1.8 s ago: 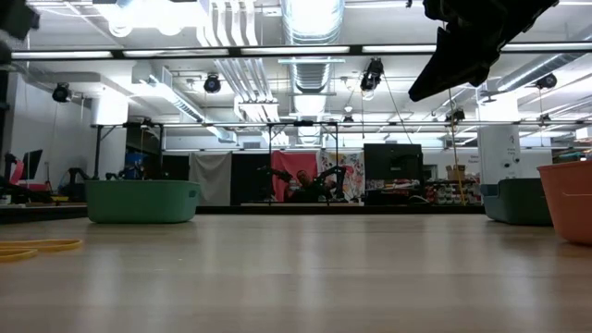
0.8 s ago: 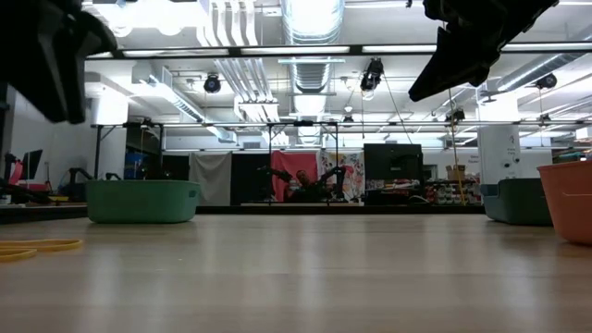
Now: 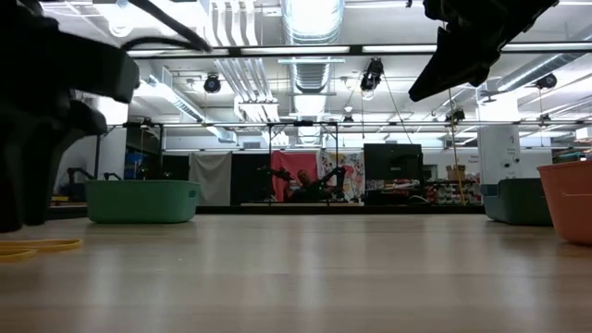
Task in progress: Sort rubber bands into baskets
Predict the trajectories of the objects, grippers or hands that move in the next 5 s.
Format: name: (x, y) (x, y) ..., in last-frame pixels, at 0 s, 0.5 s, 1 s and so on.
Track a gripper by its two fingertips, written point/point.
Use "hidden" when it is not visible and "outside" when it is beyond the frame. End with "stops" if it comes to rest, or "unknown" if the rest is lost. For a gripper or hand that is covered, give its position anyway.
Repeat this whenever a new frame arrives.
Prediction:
yellow rubber band: (33, 250) (33, 250) (33, 250) (50, 237) (117, 190) (196, 136) (275, 81) (282, 64) (298, 72) (327, 90) (401, 109)
robot's left gripper: (34, 223)/(13, 228) (31, 236)/(11, 242) (21, 253)/(14, 255) (71, 226)/(70, 226) (153, 134)/(153, 134) (222, 77)/(222, 77) (277, 25)/(277, 25) (302, 1)/(302, 1) outside outside (287, 12)/(292, 7)
robot's right gripper: (411, 95)/(412, 97) (412, 95)/(412, 97) (412, 96)/(413, 97) (412, 96)/(413, 98) (384, 101)/(384, 103) (324, 67)/(324, 72) (290, 55)/(288, 70) (281, 11)/(273, 35) (277, 20)/(274, 30) (280, 37)/(280, 37) (382, 114)/(382, 114)

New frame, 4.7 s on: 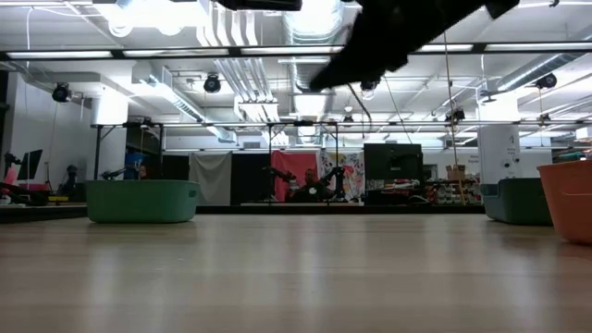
yellow rubber band: (346, 104) (438, 113) (489, 151) (503, 163) hidden hidden hidden hidden hidden hidden hidden
robot's left gripper: (302, 4)/outside (283, 15)/(289, 11) (278, 25)/(284, 25) (276, 34)/(282, 35) (276, 35)/(281, 37) (278, 35)/(284, 36) (287, 28)/(290, 21) (205, 5)/outside (153, 34)/(142, 18) (148, 46)/(141, 32) (156, 68)/(150, 61)
robot's right gripper: (307, 80)/(307, 80) (424, 124)/(424, 124) (488, 154)/(488, 154) (512, 164)/(513, 162) (503, 165)/(509, 157) (397, 90)/(401, 98) (355, 41)/(353, 51) outside/(393, 9) (463, 14)/(442, 32) (496, 19)/(471, 36) (498, 25)/(474, 40)

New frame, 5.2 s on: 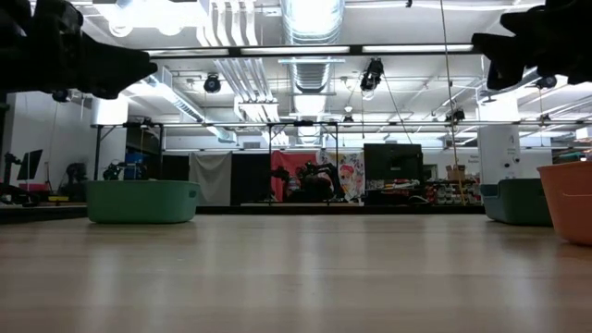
robot's left gripper: (156, 67)/(149, 59) (156, 67)/(149, 59) (158, 70)/(151, 62) (159, 74)/(152, 66) (161, 78)/(153, 72) (162, 82)/(155, 76) stops

